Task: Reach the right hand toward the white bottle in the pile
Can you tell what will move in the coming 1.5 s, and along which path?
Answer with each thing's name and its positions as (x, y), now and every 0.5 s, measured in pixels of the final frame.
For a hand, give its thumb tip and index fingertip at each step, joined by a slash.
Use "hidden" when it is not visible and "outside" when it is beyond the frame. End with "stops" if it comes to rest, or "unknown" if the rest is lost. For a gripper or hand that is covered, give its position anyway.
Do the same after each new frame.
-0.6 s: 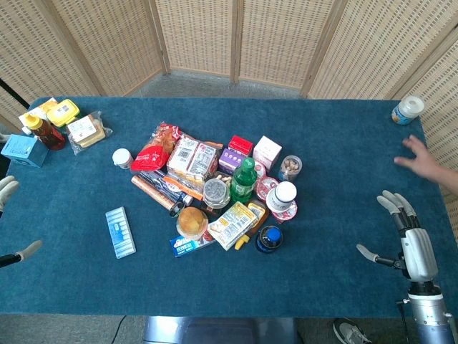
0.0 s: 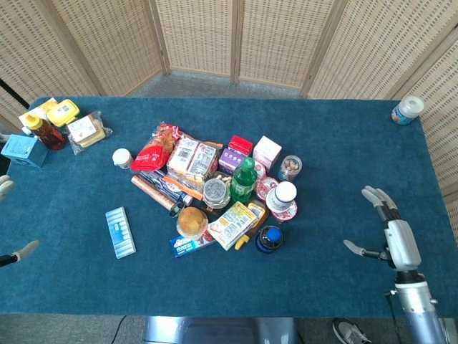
right robot hand: (343, 241)/(361, 191) (306, 227)/(316, 175) (278, 224)/(286, 172) (273, 212)/(277, 174)

